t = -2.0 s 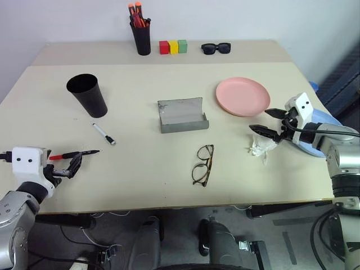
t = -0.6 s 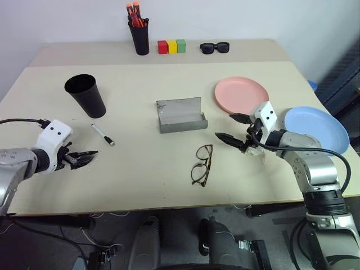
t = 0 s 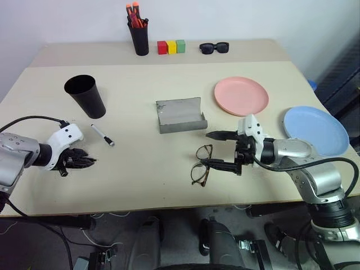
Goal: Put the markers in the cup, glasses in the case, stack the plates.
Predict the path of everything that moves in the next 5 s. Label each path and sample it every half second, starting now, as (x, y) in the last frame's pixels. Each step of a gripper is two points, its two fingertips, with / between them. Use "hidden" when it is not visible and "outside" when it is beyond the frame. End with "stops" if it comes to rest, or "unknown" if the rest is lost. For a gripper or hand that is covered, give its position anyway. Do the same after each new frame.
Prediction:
black marker with red cap: (72, 159) (69, 168) (52, 77) (60, 55) hidden (86, 93) (88, 93) (88, 93) (90, 92) (93, 91) (93, 91)
white marker with black cap: (104, 134) (104, 134) (104, 134) (104, 134) (104, 134) (104, 134) (104, 134) hidden hidden (42, 77) (63, 52)
left gripper: (96, 161)/(88, 154) (90, 155)/(88, 152) (54, 55)/(48, 54) (59, 33)/(48, 33) (72, 37)/(39, 40) (70, 49)/(37, 54) (92, 111)/(64, 113) (112, 132)/(94, 131) (78, 116)/(74, 117) (52, 90)/(48, 91) (74, 67)/(69, 68)
right gripper: (200, 161)/(205, 135) (195, 165)/(200, 140) (173, 127)/(186, 101) (159, 112)/(175, 86) (156, 118)/(172, 91) (158, 124)/(171, 96) (171, 142)/(178, 112) (171, 151)/(176, 122) (169, 154)/(174, 124) (164, 141)/(172, 112) (156, 116)/(170, 90)

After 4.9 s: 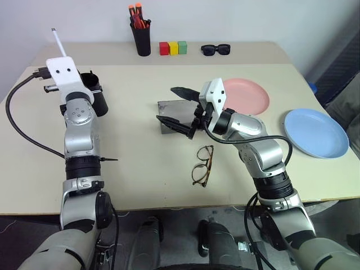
white marker with black cap: (63, 52) hidden hidden hidden (96, 96) stops
gray glasses case: (182, 116) (182, 116) (182, 116) (181, 116) (180, 116) (173, 125) (166, 137) (163, 143) stops
tortoiseshell eyeglasses: (204, 165) (204, 165) (204, 165) (204, 165) (204, 165) (204, 165) (204, 165) (204, 165) (204, 165) (202, 163) (208, 143)
left gripper: (72, 67)/(67, 68) (84, 68)/(76, 69) (129, 60)/(94, 61) (152, 96)/(133, 95) (175, 133)/(172, 129) (166, 146)/(163, 138) (155, 158)/(153, 145) (146, 170)/(143, 155) (144, 173)/(139, 157) (146, 172)/(142, 156) (136, 163)/(129, 149)
right gripper: (156, 116)/(170, 89) (156, 119)/(170, 92) (166, 129)/(176, 100) (185, 142)/(195, 115) (205, 155)/(214, 130) (203, 157)/(214, 139) (201, 160)/(214, 149) (197, 161)/(207, 158) (197, 161)/(201, 160) (203, 161)/(205, 161) (210, 147)/(211, 145)

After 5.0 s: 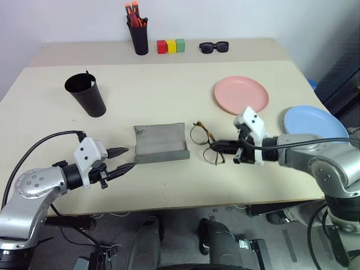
gray glasses case: (163, 143) (160, 145) (160, 146) (160, 146) (165, 145) (164, 145) (163, 155) (161, 158) (161, 159) (165, 158) (165, 158)
tortoiseshell eyeglasses: (208, 143) (164, 122) (165, 139) (160, 150) (164, 148) (163, 148) hidden hidden hidden hidden hidden
pink plate: (242, 97) (242, 97) (242, 97) (242, 97) (242, 97) (242, 97) (242, 97) (238, 95) (243, 87) (274, 88) (298, 110)
left gripper: (136, 163)/(129, 149) (129, 157)/(119, 146) (127, 158)/(116, 147) (129, 148)/(118, 137) (130, 113)/(127, 111) (160, 120)/(156, 118) (155, 145)/(151, 141) (156, 132)/(153, 130) (161, 135)/(159, 133) (169, 139)/(166, 137) (175, 143)/(173, 141)
right gripper: (210, 147)/(211, 145) (168, 124)/(169, 121) (169, 139)/(170, 137) (168, 142)/(165, 125) (182, 136)/(182, 117) (205, 145)/(214, 127) (215, 127)/(227, 113) (228, 117)/(234, 108) (237, 109)/(240, 103) (260, 112)/(265, 104) (264, 131)/(275, 116)

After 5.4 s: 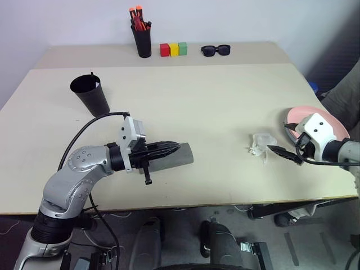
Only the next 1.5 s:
crumpled white tissue: (262, 146) (278, 143) (298, 140) (314, 136)
right gripper: (267, 146)/(283, 125) (276, 142)/(288, 129) (296, 137)/(303, 131) (311, 129)/(314, 128)

